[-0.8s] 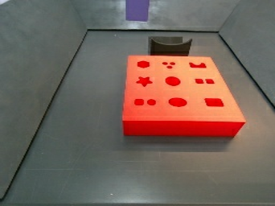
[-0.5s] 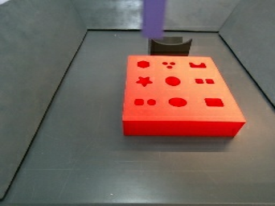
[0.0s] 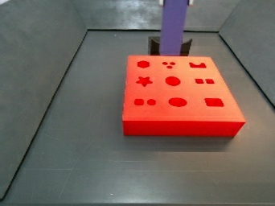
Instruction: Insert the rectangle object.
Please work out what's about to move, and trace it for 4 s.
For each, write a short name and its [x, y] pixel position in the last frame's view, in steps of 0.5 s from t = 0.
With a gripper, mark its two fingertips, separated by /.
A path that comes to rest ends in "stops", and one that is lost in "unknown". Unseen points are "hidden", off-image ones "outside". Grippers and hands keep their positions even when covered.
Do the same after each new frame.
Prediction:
purple rectangular peg: [173, 23] [191, 31] [208, 47] [221, 54] [224, 62] [225, 72] [225, 81] [220, 80] [208, 97]
red block with shaped holes: [177, 93] [177, 93] [177, 93] [177, 93] [177, 93] [177, 93] [177, 93] [177, 92] [171, 91]
gripper: [187, 5]/[162, 5] [203, 15]/[178, 16] [220, 35]/[196, 36] [234, 40]/[211, 42] [237, 64]/[214, 66] [240, 65]/[218, 67] [237, 72]/[215, 74] [232, 73]/[211, 74] [220, 89]/[201, 89]

